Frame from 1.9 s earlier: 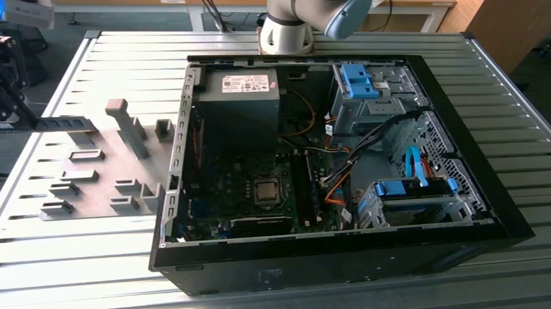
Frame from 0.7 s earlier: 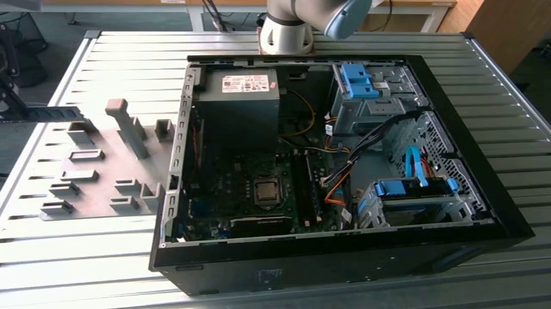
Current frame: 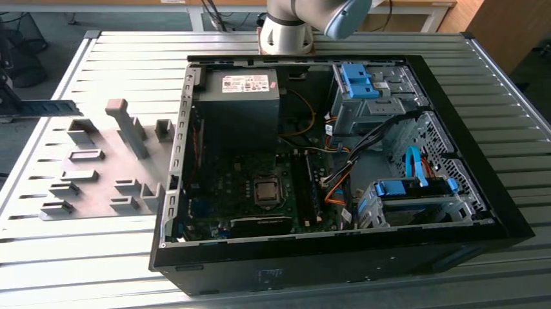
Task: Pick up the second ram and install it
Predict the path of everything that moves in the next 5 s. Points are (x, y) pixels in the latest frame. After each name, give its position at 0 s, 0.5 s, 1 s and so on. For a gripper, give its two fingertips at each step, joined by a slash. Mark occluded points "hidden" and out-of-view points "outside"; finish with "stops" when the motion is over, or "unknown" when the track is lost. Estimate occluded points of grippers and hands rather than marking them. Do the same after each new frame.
dark green RAM stick: (14, 108) (10, 103) (7, 100) (7, 99) (8, 99) (9, 99) (11, 99) (12, 99) (14, 99) stops
gripper: (19, 114)/(17, 116) (14, 109)/(12, 111) (10, 105)/(8, 107) (10, 105)/(8, 107) (11, 105)/(9, 107) (12, 105)/(11, 107) (13, 105)/(12, 107) (15, 105)/(13, 107) (17, 105)/(15, 107) stops

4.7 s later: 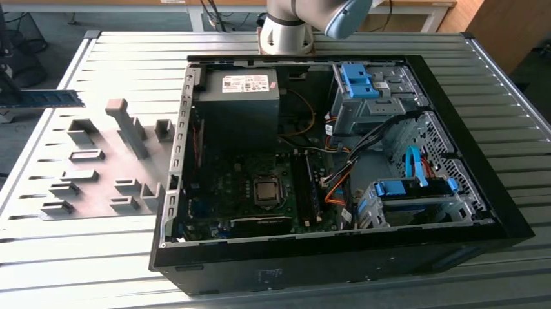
dark green RAM stick: (16, 99) (18, 99) (19, 99) (21, 99) (22, 99) (24, 99) (25, 99) (27, 99) (28, 99) (30, 99) (33, 99)
gripper: (19, 105)/(17, 107) (20, 104)/(19, 107) (22, 104)/(20, 107) (23, 104)/(22, 107) (25, 104)/(24, 107) (27, 104)/(25, 107) (28, 104)/(27, 107) (30, 104)/(28, 107) (31, 104)/(30, 107) (33, 104)/(32, 107) (36, 104)/(34, 107)

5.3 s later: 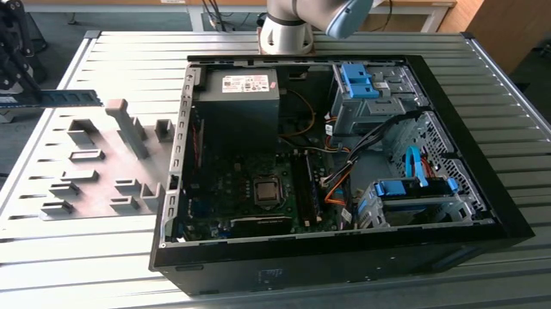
dark green RAM stick: (35, 99) (44, 98) (56, 98) (58, 98) (63, 98) (73, 98) (80, 98) (86, 97) (92, 97) (102, 97) (120, 97)
gripper: (38, 104)/(37, 107) (47, 104)/(45, 106) (59, 104)/(57, 106) (61, 104)/(60, 106) (63, 103)/(62, 106) (74, 103)/(73, 106) (80, 103)/(79, 106) (86, 103)/(85, 105) (91, 103)/(90, 105) (111, 102)/(111, 105) (117, 102)/(116, 105)

